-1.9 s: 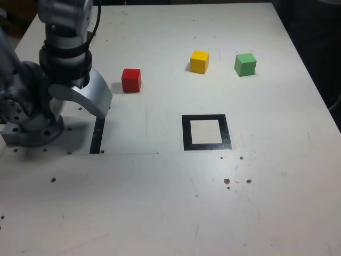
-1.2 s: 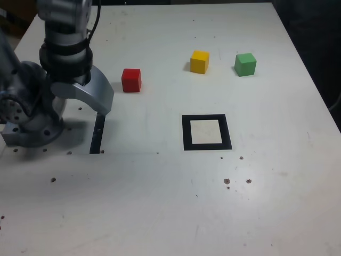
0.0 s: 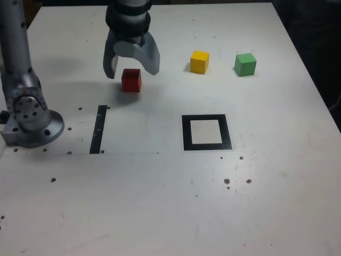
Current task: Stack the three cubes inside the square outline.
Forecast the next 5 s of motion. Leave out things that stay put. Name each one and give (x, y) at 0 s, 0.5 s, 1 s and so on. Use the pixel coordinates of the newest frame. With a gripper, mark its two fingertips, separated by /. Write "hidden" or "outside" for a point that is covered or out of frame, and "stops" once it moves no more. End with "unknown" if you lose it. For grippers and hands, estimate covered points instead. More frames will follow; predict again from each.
red cube: (132, 81) (132, 81) (132, 81) (131, 81) (147, 83) (182, 91) (202, 101) (206, 111) (204, 121) (204, 123) (204, 125)
gripper: (153, 80)/(115, 72) (152, 87)/(120, 80) (139, 84)/(123, 81) (133, 85)/(122, 82) (149, 86)/(139, 85) (184, 94)/(171, 91) (210, 104)/(197, 101) (211, 115)/(198, 112) (211, 124)/(197, 121) (233, 131)/(191, 119) (230, 103)/(185, 92)

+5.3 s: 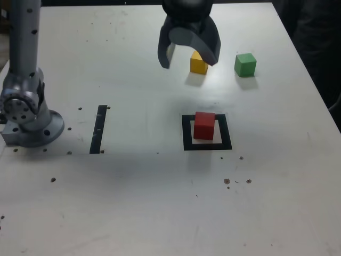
yellow cube: (200, 62) (200, 62) (200, 62) (200, 62) (200, 62) (198, 62) (194, 61) (193, 55) (195, 57) (200, 85) (202, 107)
gripper: (216, 72)/(172, 62) (211, 51)/(174, 40) (215, 57)/(181, 44) (214, 66)/(182, 53) (213, 71)/(184, 59) (200, 67)/(187, 61) (200, 68)/(188, 63) (196, 64)/(188, 61) (200, 58)/(190, 55) (206, 85)/(196, 81) (206, 114)/(196, 111)

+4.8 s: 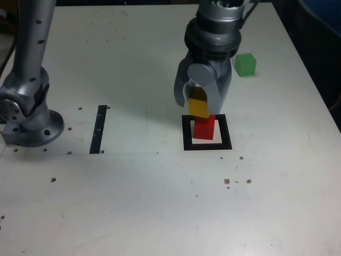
yellow cube: (200, 102) (205, 113) (207, 112) stops
gripper: (203, 106)/(193, 102) (207, 118)/(197, 114) (234, 126)/(198, 111) (238, 115)/(193, 97) (220, 74)/(174, 58) (255, 53)/(212, 39) (266, 58)/(226, 49) (265, 75)/(230, 66) (255, 77)/(232, 70) (255, 75)/(237, 71) (245, 71)/(238, 69)

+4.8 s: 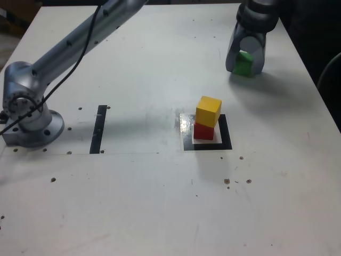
green cube: (244, 64) (246, 60) (230, 56) (218, 62) (211, 72) (212, 82) (209, 91) (208, 93) (210, 97) stops
gripper: (246, 71)/(238, 69) (248, 67)/(241, 65) (230, 64)/(223, 61) (211, 62)/(202, 60) (213, 81)/(204, 77) (216, 95)/(207, 91) (210, 99)/(201, 95) (217, 105)/(200, 98) (242, 112)/(196, 93) (222, 85)/(173, 67) (160, 87)/(115, 68)

